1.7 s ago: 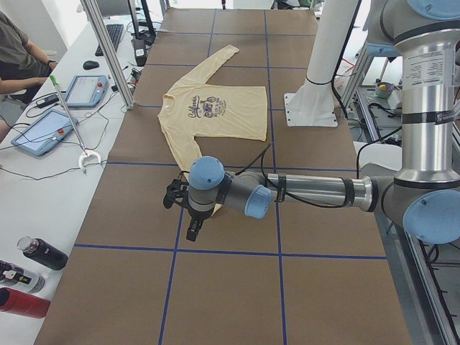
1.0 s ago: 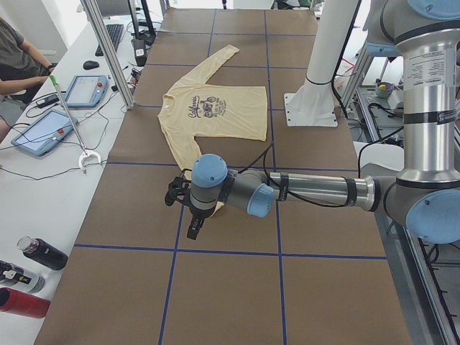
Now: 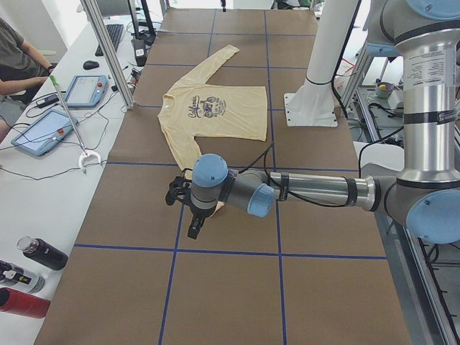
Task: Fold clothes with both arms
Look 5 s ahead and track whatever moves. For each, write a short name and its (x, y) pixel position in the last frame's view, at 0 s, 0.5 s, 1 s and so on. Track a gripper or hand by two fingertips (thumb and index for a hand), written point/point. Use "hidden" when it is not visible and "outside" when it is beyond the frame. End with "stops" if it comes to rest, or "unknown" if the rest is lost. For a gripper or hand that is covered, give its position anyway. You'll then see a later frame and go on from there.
robot's right gripper: (225, 13)/(223, 8) (222, 23)/(221, 19) (224, 37)/(224, 32) (226, 42)/(227, 38) (228, 46)/(229, 41) (228, 47)/(229, 44) (228, 46)/(228, 46) (230, 44)/(230, 44) (224, 43)/(224, 43) (211, 50)/(211, 50) (201, 63)/(201, 63)

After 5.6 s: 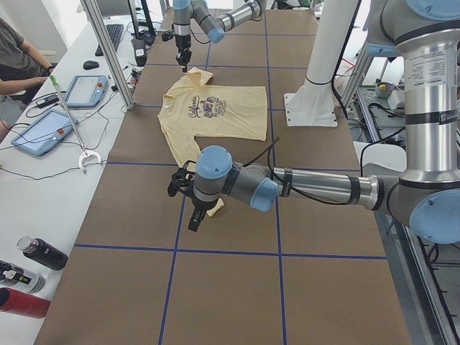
human hand on the right: (51, 72)/(55, 71) (51, 72)/(55, 71) (50, 71)/(53, 70) (35, 55)/(35, 52) (20, 39)/(17, 35) (12, 30)/(7, 25) (8, 26)/(4, 21) (3, 21)/(1, 17) (19, 29)/(20, 26) (51, 46)/(54, 45) (60, 53)/(64, 54)
robot's left gripper: (195, 227)/(206, 204) (197, 228)/(208, 206) (199, 230)/(209, 207) (199, 230)/(209, 207) (199, 230)/(209, 207) (199, 230)/(209, 207) (198, 228)/(208, 205) (195, 218)/(207, 196) (198, 216)/(209, 196) (194, 219)/(202, 201) (206, 220)/(211, 203)
robot's right gripper: (186, 72)/(186, 72) (183, 90)/(183, 90) (184, 100)/(184, 100) (184, 105)/(184, 105) (185, 110)/(185, 110) (183, 113)/(183, 113) (180, 114)/(183, 111) (180, 107)/(188, 101) (191, 87)/(198, 83) (199, 76)/(206, 72) (200, 75)/(206, 72)

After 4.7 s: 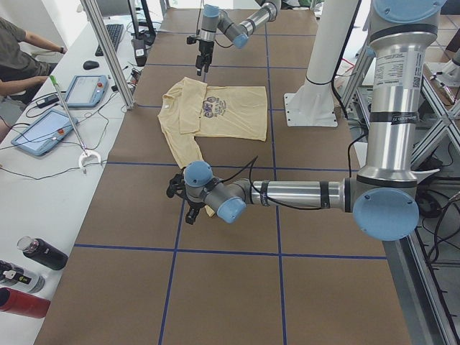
human hand on the left: (47, 77)/(51, 80) (43, 84)/(46, 87) stops
robot's left gripper: (198, 218)/(205, 201) (207, 220)/(212, 203) (206, 218)/(210, 205) (206, 218)/(210, 205) (208, 217)/(212, 206) (209, 216)/(212, 207) (210, 214)/(211, 210) (211, 212)/(211, 211) (210, 218)/(213, 207) stops
robot's right gripper: (200, 75)/(206, 72) (200, 75)/(206, 72) (200, 77)/(206, 73) (201, 78)/(207, 74) (201, 73)/(207, 70) (201, 53)/(207, 51) (202, 41)/(207, 39) stops

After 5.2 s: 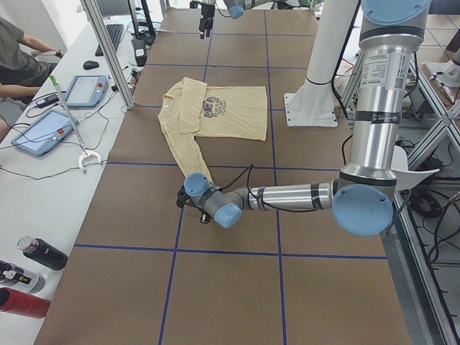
robot's left gripper: (210, 218)/(213, 209) (211, 218)/(213, 210) (212, 214)/(212, 214) (212, 213)/(212, 212) (205, 222)/(209, 210) (205, 221)/(208, 209) (206, 221)/(209, 210) (208, 219)/(211, 208) (211, 215)/(212, 209) (214, 204)/(214, 204) (203, 162)/(203, 162)

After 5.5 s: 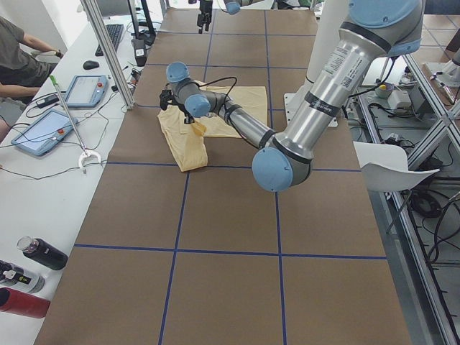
robot's left gripper: (193, 123)/(193, 123) (195, 102)/(195, 102) (193, 89)/(193, 89) (190, 80)/(190, 80) (189, 73)/(189, 73) (188, 73)/(188, 73) (187, 74)/(188, 70) (191, 79)/(192, 64) (206, 95)/(207, 79) (213, 109)/(214, 93) (217, 120)/(219, 103)
robot's right gripper: (201, 34)/(207, 31) (199, 32)/(205, 29) (198, 29)/(204, 26) (197, 28)/(203, 25) (197, 27)/(203, 24) (197, 27)/(203, 24) (197, 27)/(203, 24) (200, 28)/(206, 26) (214, 37)/(222, 35) (231, 58)/(239, 55) (250, 75)/(259, 73)

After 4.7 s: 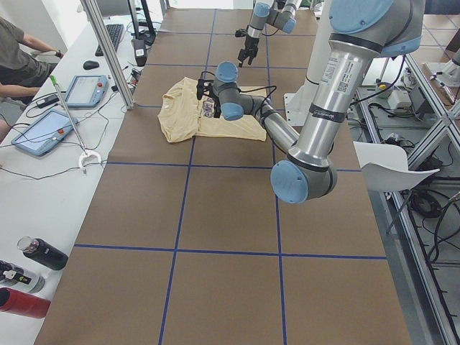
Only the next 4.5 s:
robot's left gripper: (215, 115)/(216, 98) (218, 121)/(220, 104) stops
robot's right gripper: (239, 66)/(247, 64) (252, 78)/(261, 76) (258, 84)/(267, 82) (261, 87)/(269, 84) (260, 87)/(268, 84) (260, 87)/(268, 84) (260, 87)/(268, 85) (260, 88)/(267, 86) (260, 88)/(265, 87) (262, 86)/(262, 86)

